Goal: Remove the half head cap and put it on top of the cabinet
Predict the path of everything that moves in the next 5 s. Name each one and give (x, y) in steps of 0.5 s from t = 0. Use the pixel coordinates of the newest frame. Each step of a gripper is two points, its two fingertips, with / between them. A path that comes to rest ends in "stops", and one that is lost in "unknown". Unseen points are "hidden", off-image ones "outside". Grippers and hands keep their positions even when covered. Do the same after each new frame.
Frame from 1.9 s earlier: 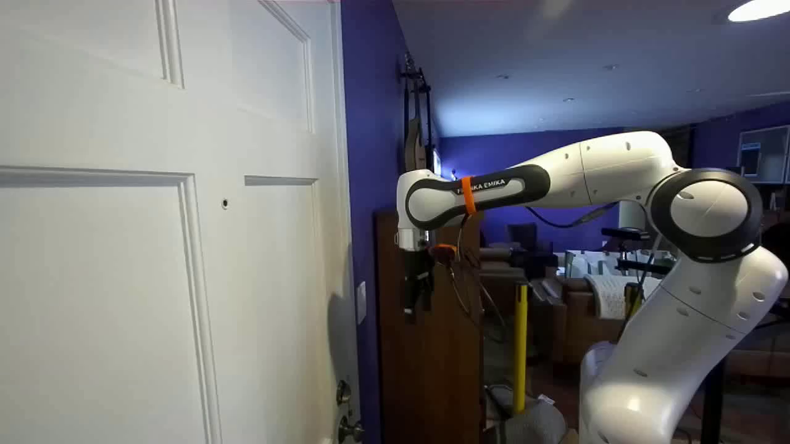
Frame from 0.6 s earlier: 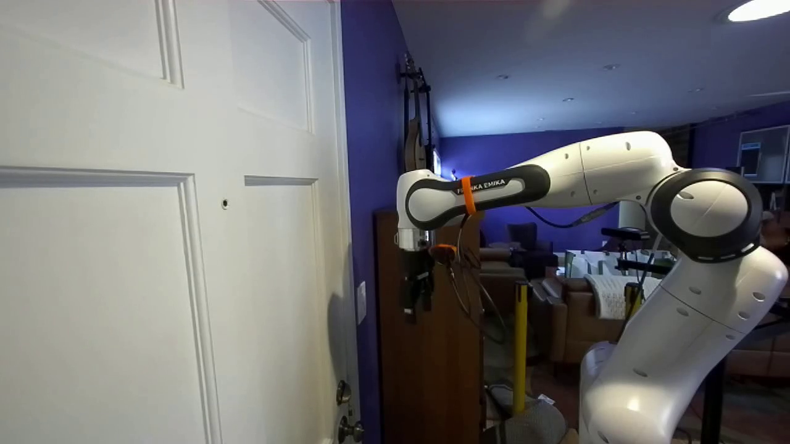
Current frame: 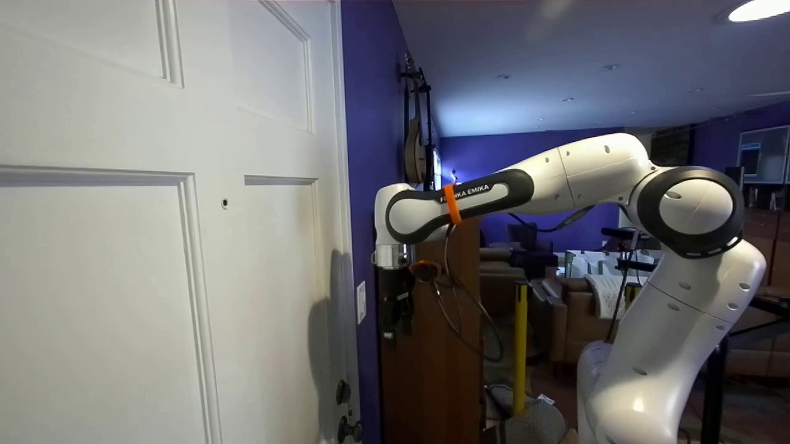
gripper: (407, 334)/(393, 347) (384, 364)/(369, 381) (382, 366)/(368, 383) (357, 398)/(352, 424) (323, 434)/outside (318, 440)/outside outside outside outside outside outside

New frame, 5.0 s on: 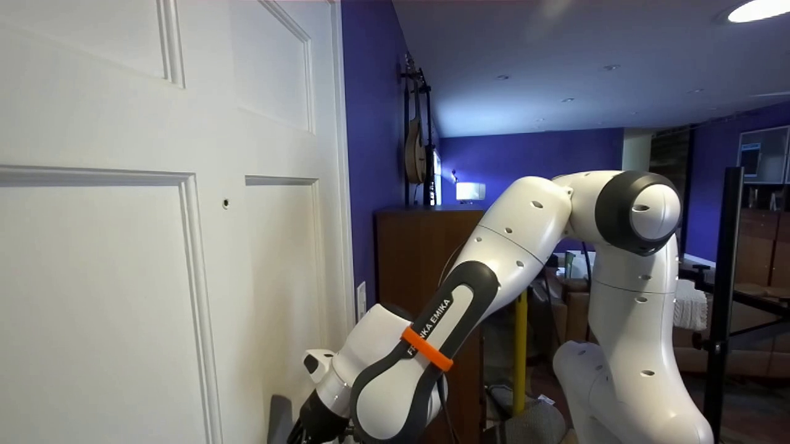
dark visor cap: hidden hidden hidden hidden hidden hidden (281, 437) (288, 435) (303, 431) (323, 417) (370, 392)
gripper: outside outside outside outside outside outside (268, 405)/(268, 408) (281, 402)/(280, 405) (292, 399)/(291, 402) (314, 374)/(313, 376) (372, 328)/(370, 329)

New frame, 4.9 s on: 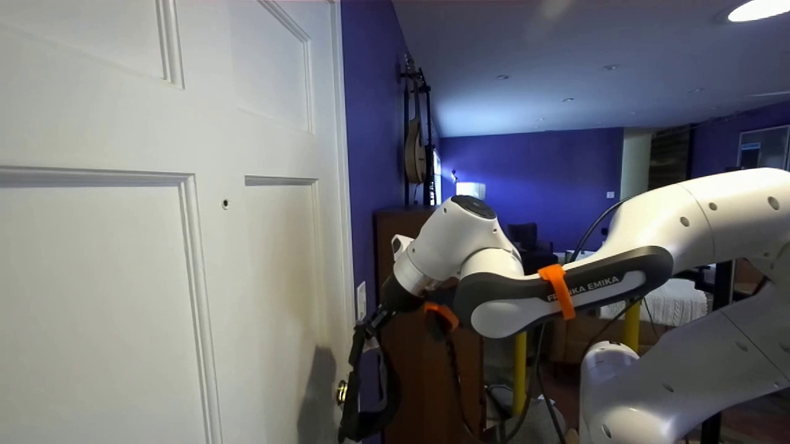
dark visor cap: (369, 392) (378, 388) (379, 381) (395, 350) (411, 319) (431, 296) (445, 273) (448, 258) (449, 257) (451, 255) (460, 225)
gripper: (366, 334)/(365, 335) (381, 320)/(379, 321) (387, 309)/(385, 310) (419, 264)/(418, 265) (424, 258)/(423, 259) (437, 247)/(435, 247) (452, 227)/(451, 227) (456, 212)/(455, 212) (456, 211)/(455, 211) (456, 211)/(455, 210) (465, 180)/(464, 179)

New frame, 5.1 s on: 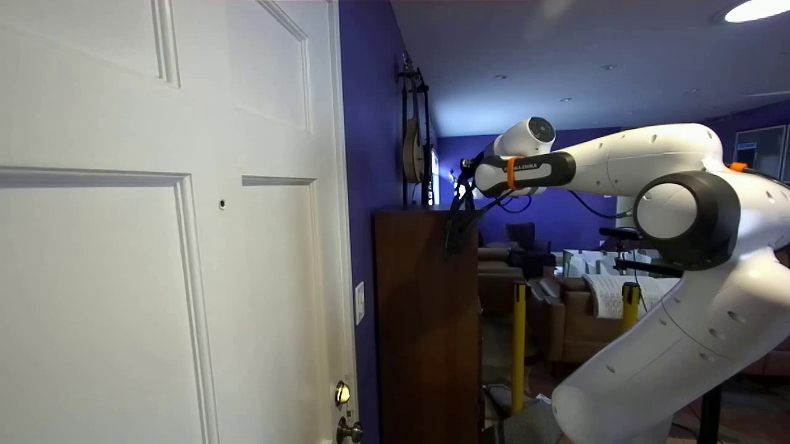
dark visor cap: (462, 221) (471, 211) (476, 211) (478, 214) (476, 208) (470, 208) (464, 207) (462, 207) (458, 204) stops
gripper: (466, 176)/(465, 175) (477, 164)/(476, 164) (477, 163)/(475, 163) (484, 171)/(483, 171) (470, 165)/(469, 164) (462, 165)/(462, 164) (459, 172)/(459, 171) (459, 174)/(458, 173) (457, 185)/(457, 184) (454, 190)/(453, 189) (454, 194)/(454, 188)

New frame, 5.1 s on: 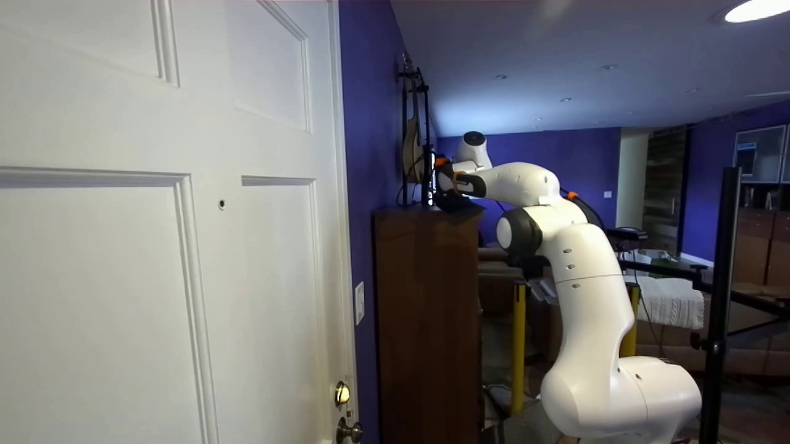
gripper: (454, 194)/(454, 187) (456, 193)/(456, 178) (457, 206)/(458, 190) (456, 206)/(460, 191) (454, 203)/(457, 197) (455, 197)/(455, 197) (452, 195)/(452, 195) (452, 199)/(452, 199) (455, 194)/(455, 194) (455, 194)/(455, 194) (440, 184)/(440, 184)

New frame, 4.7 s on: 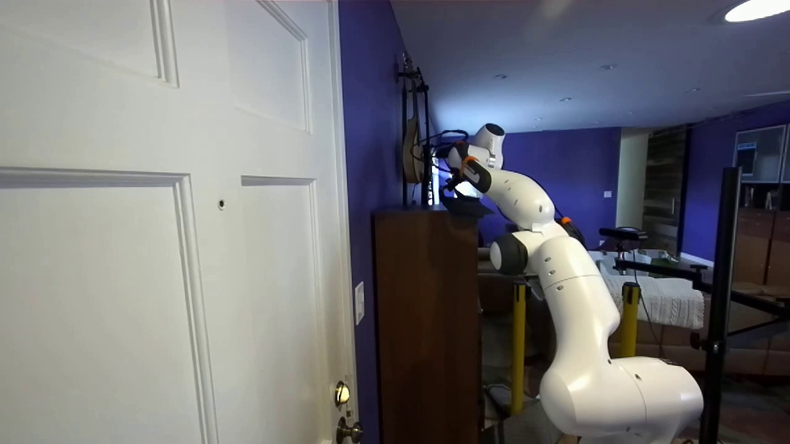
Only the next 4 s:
gripper: (450, 190)/(451, 190) (433, 184)/(434, 184) (428, 191)/(436, 189) (428, 193)/(439, 195) (429, 183)/(442, 185) (435, 167)/(448, 163) (441, 173)/(446, 166) (451, 176)/(447, 166) (456, 176)/(443, 163)

